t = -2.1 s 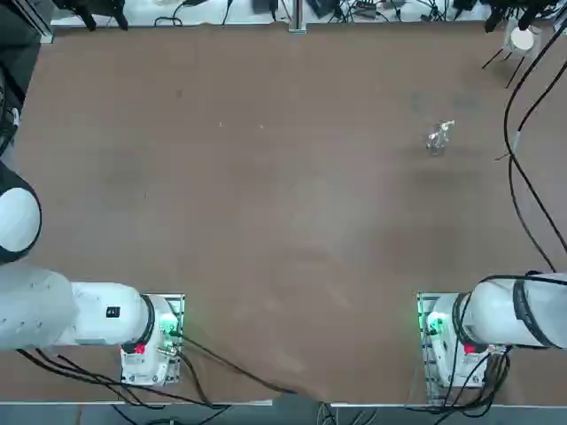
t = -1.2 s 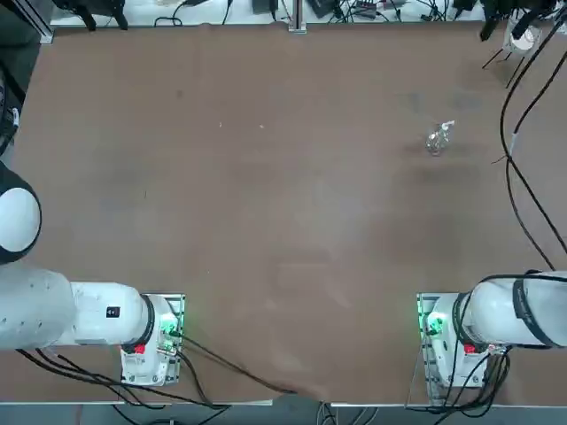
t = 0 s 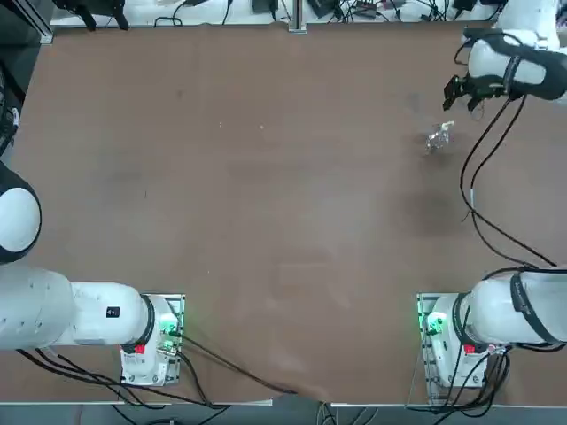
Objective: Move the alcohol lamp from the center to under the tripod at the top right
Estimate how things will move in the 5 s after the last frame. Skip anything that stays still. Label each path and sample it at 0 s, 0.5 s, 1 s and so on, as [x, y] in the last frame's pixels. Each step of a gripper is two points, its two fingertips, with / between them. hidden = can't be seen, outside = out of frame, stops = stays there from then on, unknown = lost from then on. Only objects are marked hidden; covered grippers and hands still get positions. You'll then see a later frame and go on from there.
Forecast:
clear glass alcohol lamp: [439, 138] [439, 138] [439, 138] [439, 138] [439, 138] [439, 137] [439, 135] [443, 129] [460, 111] [485, 95] [499, 84]
right gripper: [446, 109]/[470, 110] [441, 119]/[464, 120] [438, 126]/[460, 128] [437, 129]/[458, 131] [436, 131]/[455, 133] [436, 133]/[451, 134] [436, 131]/[449, 133] [441, 124]/[452, 126] [458, 104]/[470, 106] [484, 87]/[495, 90] [498, 75]/[510, 80]

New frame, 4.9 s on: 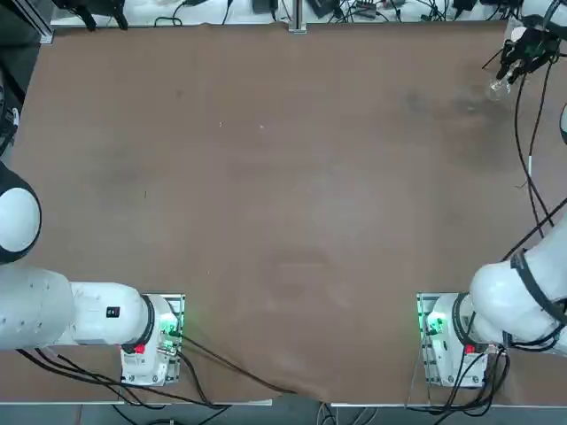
right gripper: [499, 78]/[510, 82] [496, 68]/[508, 73] [494, 74]/[506, 79] [493, 72]/[507, 79] [491, 65]/[513, 74] [482, 61]/[505, 70] [468, 96]/[483, 103] [468, 100]/[481, 108] [468, 105]/[479, 112] [474, 104]/[485, 111] [475, 98]/[485, 104]

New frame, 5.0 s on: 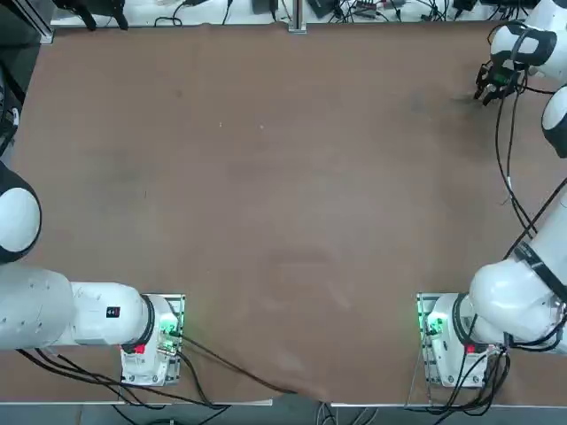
clear glass alcohol lamp: [493, 83] [497, 77] [500, 71] [501, 67] stops
right gripper: [475, 98]/[485, 104] [479, 91]/[487, 97] [482, 85]/[490, 90] [484, 79]/[491, 85] [484, 76]/[491, 82] [484, 75]/[492, 81] [485, 73]/[493, 80] [483, 73]/[491, 80] [479, 68]/[490, 75] [472, 56]/[490, 66] [464, 43]/[486, 52]

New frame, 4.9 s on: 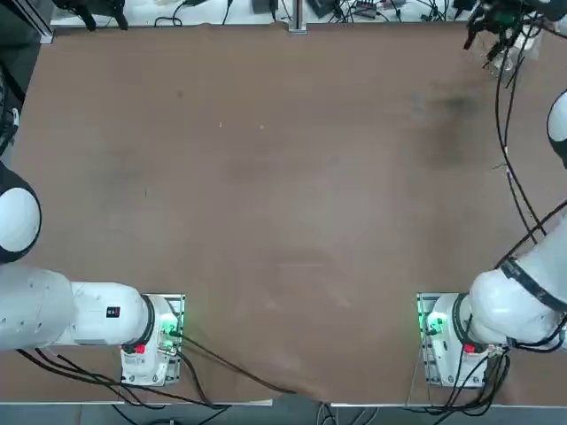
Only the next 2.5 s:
right gripper: [466, 48]/[489, 59] [458, 29]/[477, 32] [455, 15]/[478, 13] [462, 24]/[494, 21] [472, 41]/[505, 38] [478, 46]/[512, 45]

